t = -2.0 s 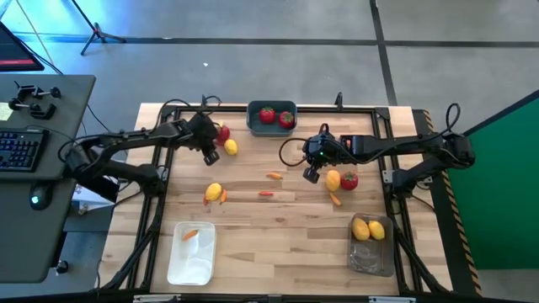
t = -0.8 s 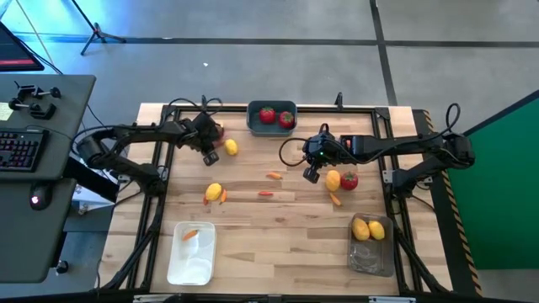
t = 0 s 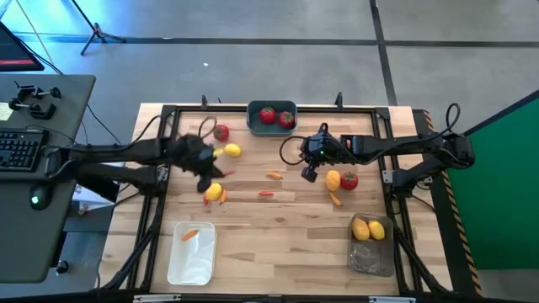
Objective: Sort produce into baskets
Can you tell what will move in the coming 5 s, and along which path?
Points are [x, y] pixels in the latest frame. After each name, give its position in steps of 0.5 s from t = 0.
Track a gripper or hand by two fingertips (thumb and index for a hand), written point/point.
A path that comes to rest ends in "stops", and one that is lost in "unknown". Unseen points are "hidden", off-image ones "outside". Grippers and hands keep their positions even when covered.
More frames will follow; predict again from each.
red chili pepper: [227, 174] [214, 216] [203, 240] hidden hidden hidden [189, 243] stops
large yellow lemon: [213, 192] [213, 192] [213, 192] [213, 192] [213, 192] [213, 192] [213, 192] [214, 190] [215, 189] [231, 183] [247, 185]
robot's left gripper: [223, 177]/[223, 177] [209, 218]/[209, 218] [197, 240]/[197, 240] [189, 242]/[189, 245] [193, 238]/[192, 243] [211, 201]/[211, 202] [206, 183]/[210, 191] [206, 184]/[213, 195] [208, 185]/[211, 194] [230, 182]/[230, 188] [247, 185]/[244, 189]
robot's right gripper: [300, 156]/[300, 156] [299, 158]/[299, 158] [299, 156]/[299, 156] [299, 156]/[299, 156] [298, 156]/[298, 156] [295, 154]/[295, 154] [294, 152]/[294, 152] [294, 152]/[294, 152] [295, 153]/[295, 153] [289, 165]/[291, 159] [269, 184]/[269, 168]

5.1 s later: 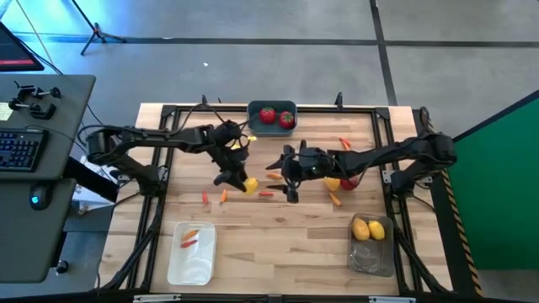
large yellow lemon: [249, 185] [258, 186] [266, 184] [281, 189] [317, 207] [365, 237] [375, 243] stops
robot's left gripper: [249, 185]/[246, 189] [259, 185]/[256, 188] [266, 182]/[262, 185] [272, 175]/[265, 184] [276, 168]/[269, 179] [273, 168]/[267, 178] [272, 168]/[267, 178] [273, 164]/[269, 175] [269, 161]/[266, 169] [259, 162]/[258, 164] [256, 161]/[255, 164]
robot's right gripper: [267, 185]/[266, 169] [266, 187]/[262, 171] [269, 190]/[264, 177] [277, 188]/[275, 179] [317, 209]/[319, 202] [367, 238]/[373, 232] [373, 244]/[379, 238] [372, 247]/[382, 236] [362, 227]/[372, 216] [346, 177]/[351, 173] [344, 153]/[352, 150]

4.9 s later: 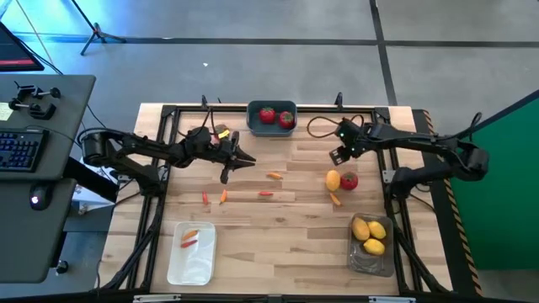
orange chili pepper: hidden hidden hidden [302, 141] [288, 155] [287, 157] [286, 159] [284, 161] [270, 172] [220, 206] [192, 236]
robot's left gripper: [256, 161]/[255, 164] [256, 160]/[255, 163] [255, 148]/[255, 150] [246, 147]/[246, 149] [269, 148]/[268, 156] [283, 152]/[282, 161] [285, 157]/[284, 161] [284, 160]/[284, 160] [272, 169]/[272, 169] [220, 204]/[220, 204] [197, 236]/[197, 236]
robot's right gripper: [341, 155]/[348, 151] [344, 151]/[350, 149] [343, 150]/[343, 150] [302, 142]/[302, 142] [286, 155]/[286, 155] [285, 160]/[285, 160] [285, 160]/[285, 160] [285, 162]/[285, 159] [284, 171]/[287, 158] [284, 172]/[288, 160] [285, 163]/[289, 152]

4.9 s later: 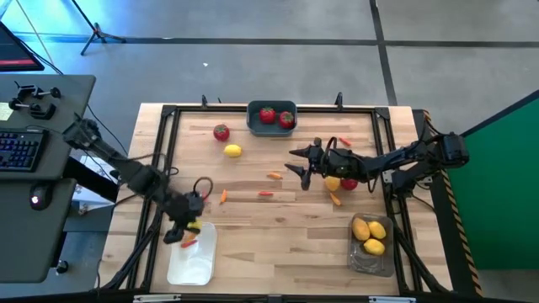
orange chili pepper: [190, 237] [200, 235] [206, 234] stops
red tomato: [221, 132] [221, 132] [221, 132] [221, 132] hidden hidden [221, 132] [221, 132] [232, 128] stops
robot's left gripper: [199, 232]/[199, 232] [198, 239]/[197, 241] [210, 219]/[209, 222] [225, 187]/[225, 187] [234, 162]/[234, 163] [233, 146]/[233, 155] [218, 120]/[223, 130] [218, 127]/[221, 135] [217, 129]/[219, 134] [223, 129]/[223, 129] [226, 128]/[228, 131]
robot's right gripper: [285, 164]/[289, 153] [286, 164]/[290, 153] [283, 168]/[288, 154] [275, 169]/[279, 156] [277, 171]/[282, 158] [281, 170]/[287, 158] stops

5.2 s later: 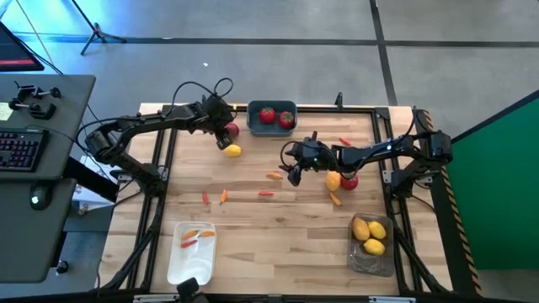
red tomato: [231, 130] [231, 130] [238, 128] [241, 124] [242, 124] [242, 124] [241, 124] [241, 123] [241, 124] hidden hidden
robot's left gripper: [225, 126]/[228, 132] [225, 128]/[227, 132] [223, 129]/[226, 133] [229, 126]/[230, 127] [235, 119]/[236, 124] [234, 117]/[236, 120] [238, 116]/[238, 116] [230, 123]/[230, 123] [223, 131]/[223, 131] [219, 128]/[219, 128] [216, 129]/[216, 129]
robot's right gripper: [279, 166]/[285, 154] [279, 166]/[285, 154] [279, 166]/[285, 154] [279, 167]/[285, 155] [279, 167]/[285, 155] [279, 167]/[285, 155] [277, 164]/[282, 153] [261, 142]/[261, 142] [242, 140]/[246, 132] [232, 131]/[238, 117] [232, 123]/[239, 113]

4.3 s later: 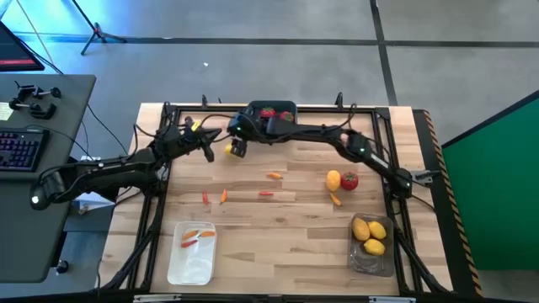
red tomato: hidden hidden hidden hidden hidden [238, 121] [250, 113] [268, 108] [268, 113] hidden hidden
red tomato: [268, 115] hidden hidden hidden hidden [267, 127] stops
hand on the right: outside outside outside [248, 300]/[257, 294] outside outside outside [274, 297]/[283, 285] [274, 298]/[283, 286] [271, 299]/[280, 289] [268, 301]/[276, 295]
robot's right gripper: [234, 137]/[239, 124] [234, 123]/[241, 112] [234, 125]/[241, 115] [237, 125]/[242, 119] [239, 121]/[239, 120] [235, 120]/[235, 120] [250, 100]/[250, 100] [264, 99]/[264, 99] [264, 105]/[264, 105] [258, 110]/[260, 108] [255, 112]/[256, 111]

